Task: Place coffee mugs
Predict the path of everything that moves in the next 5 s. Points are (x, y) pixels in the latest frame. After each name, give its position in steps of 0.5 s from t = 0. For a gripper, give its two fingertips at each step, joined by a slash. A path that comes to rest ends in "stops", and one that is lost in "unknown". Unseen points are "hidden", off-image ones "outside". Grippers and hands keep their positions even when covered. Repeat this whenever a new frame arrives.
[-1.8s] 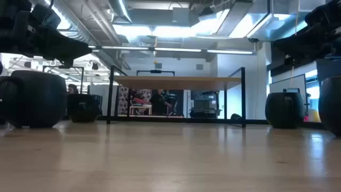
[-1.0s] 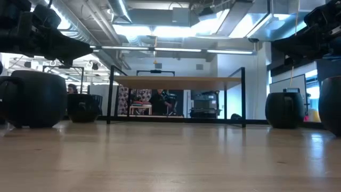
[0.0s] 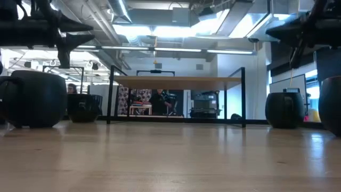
black rounded mug: (331, 106) (331, 106) (331, 106) (331, 106) (331, 106) (331, 106) (330, 103) (321, 85) (289, 66) (243, 46) (221, 52)
robot's left gripper: (94, 34)/(94, 27) (95, 23)/(94, 16) (116, 20)/(116, 14) (129, 18)/(130, 12) (129, 18)/(130, 12) stops
robot's right gripper: (266, 30)/(266, 30) (264, 28)/(264, 29) (277, 35)/(277, 35) (318, 41)/(318, 41) (331, 42)/(333, 47) (325, 75)/(337, 82) (330, 96)/(337, 97) (328, 92)/(328, 92) (276, 21)/(276, 21) (229, 19)/(229, 19) (213, 49)/(213, 49)

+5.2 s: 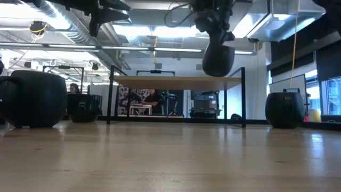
black rounded mug: (218, 61) (219, 65) (218, 66) (214, 66) stops
robot's left gripper: (129, 16)/(130, 10) (129, 16)/(130, 10) (129, 16)/(130, 10) (129, 16)/(130, 10) (129, 16)/(130, 10) (129, 16)/(130, 10) (129, 16)/(130, 10) (129, 16)/(130, 10) (132, 19)/(133, 13) (111, 24)/(112, 19) (68, 30)/(67, 26)
robot's right gripper: (213, 54)/(213, 54) (213, 59)/(213, 59) (212, 61)/(213, 61) (212, 60)/(214, 62) (207, 61)/(210, 62) (208, 62)/(211, 63) (208, 62)/(212, 63) (210, 31)/(216, 35) outside (263, 19)/(261, 34) (257, 23)/(256, 37)

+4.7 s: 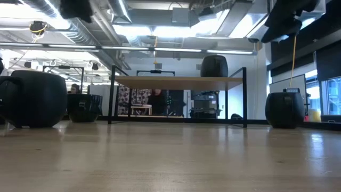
black rounded mug: (34, 99) (34, 99) (34, 99) (34, 99) (34, 99) (57, 75) (112, 19) (145, 36) (169, 52) (177, 60) (179, 62)
robot's left gripper: (87, 23)/(88, 18) (69, 44)/(66, 40) (68, 66)/(62, 62) (53, 83)/(47, 81) (54, 91)/(51, 90) (71, 72)/(71, 72) (113, 18)/(113, 18) (143, 28)/(143, 28) (166, 55)/(166, 55) (171, 57)/(171, 57) (172, 60)/(173, 60)
robot's right gripper: (265, 25)/(263, 40) (248, 25)/(252, 39) (249, 34)/(253, 45) (248, 41)/(250, 47) (245, 42)/(249, 47) (246, 42)/(250, 47) (250, 44)/(252, 50) (255, 50)/(258, 55) (265, 66)/(270, 71) stops

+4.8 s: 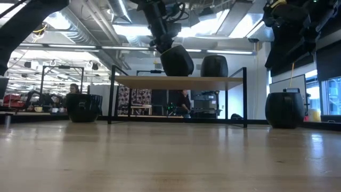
black rounded mug: (177, 61) (181, 63) (185, 64) stops
robot's left gripper: (170, 61)/(171, 61) (174, 59)/(175, 58) (178, 55)/(180, 55) (175, 38)/(177, 37) (164, 61)/(167, 60) (167, 64)/(169, 63) (168, 62)/(171, 61) (174, 53)/(176, 52) (173, 57)/(176, 56) (172, 58)/(175, 57) (170, 40)/(172, 39)

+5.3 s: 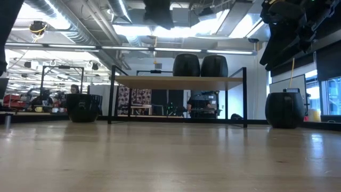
robot's left gripper: (170, 28)/(173, 26) (167, 12)/(169, 9) outside outside (142, 8)/(140, 1) (113, 2)/outside (100, 4)/outside (102, 5)/outside (106, 9)/(101, 1) stops
robot's right gripper: (260, 64)/(266, 69) (257, 61)/(263, 67) (253, 55)/(259, 64) (237, 27)/(242, 47) (224, 4)/(229, 26) outside outside outside outside outside outside

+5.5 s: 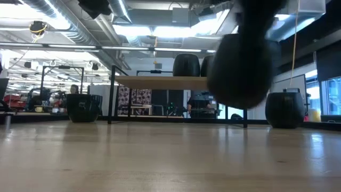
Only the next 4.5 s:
black rounded mug: (243, 71) (209, 93) (198, 103) (195, 101) (183, 56) (171, 29) (165, 27) (165, 34) (170, 55) (175, 75)
robot's left gripper: (111, 13)/(106, 7) (119, 14)/(116, 8) (119, 13)/(116, 7) (119, 13)/(116, 7) (119, 13)/(116, 7) (119, 13)/(116, 7) (119, 13)/(116, 7) (119, 13)/(116, 7) (119, 13)/(115, 7) (121, 9)/(118, 3)
robot's right gripper: (239, 55)/(239, 56) (200, 89)/(200, 89) (196, 91)/(196, 91) (194, 90)/(194, 90) (184, 40)/(184, 40) (171, 16)/(171, 16) (162, 16)/(162, 16) (162, 17)/(162, 17) (166, 14)/(166, 14) (177, 49)/(177, 49)

